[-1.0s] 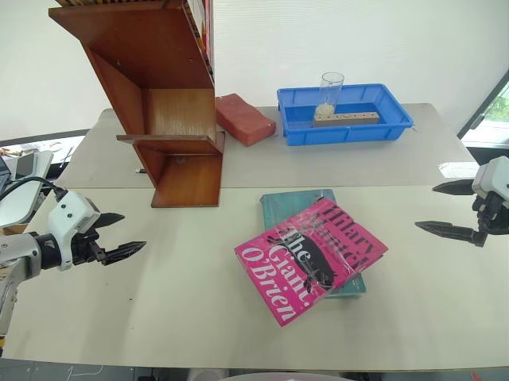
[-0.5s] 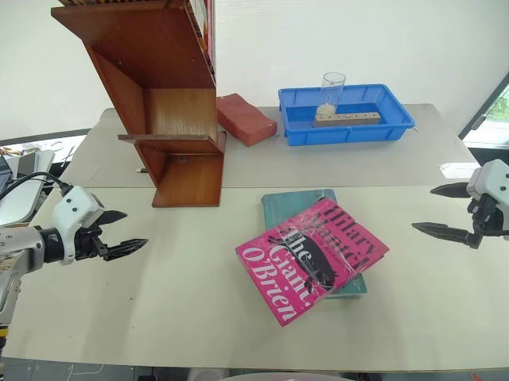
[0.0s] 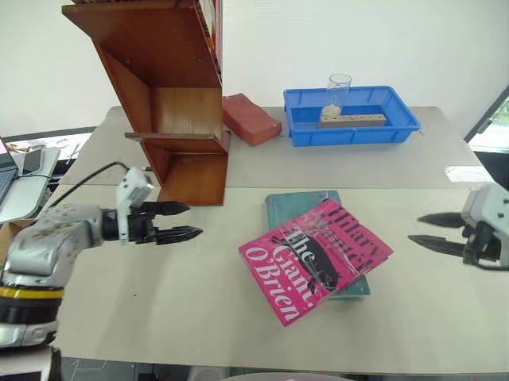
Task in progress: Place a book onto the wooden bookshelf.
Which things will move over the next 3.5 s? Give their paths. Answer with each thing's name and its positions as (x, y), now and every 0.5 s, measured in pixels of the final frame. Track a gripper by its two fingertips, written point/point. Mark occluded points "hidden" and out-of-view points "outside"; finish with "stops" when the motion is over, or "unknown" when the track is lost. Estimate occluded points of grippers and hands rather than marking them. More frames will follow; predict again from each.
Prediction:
pink book: (309, 256) (309, 256) (295, 245) (281, 235) (279, 165) (244, 107) (192, 122) (188, 122)
left gripper: (190, 207)/(203, 230) (254, 227)/(259, 227) (254, 224)/(259, 223) (254, 221)/(259, 218) (258, 169)/(262, 169) (228, 99)/(232, 111) (186, 112)/(192, 130) (163, 107)/(168, 151)
right gripper: (417, 219)/(407, 237) (380, 266)/(379, 267) (366, 247)/(364, 248) (351, 228)/(349, 228) (383, 202)/(380, 203) (375, 154)/(373, 156) (357, 139)/(354, 141) (354, 140)/(352, 141)

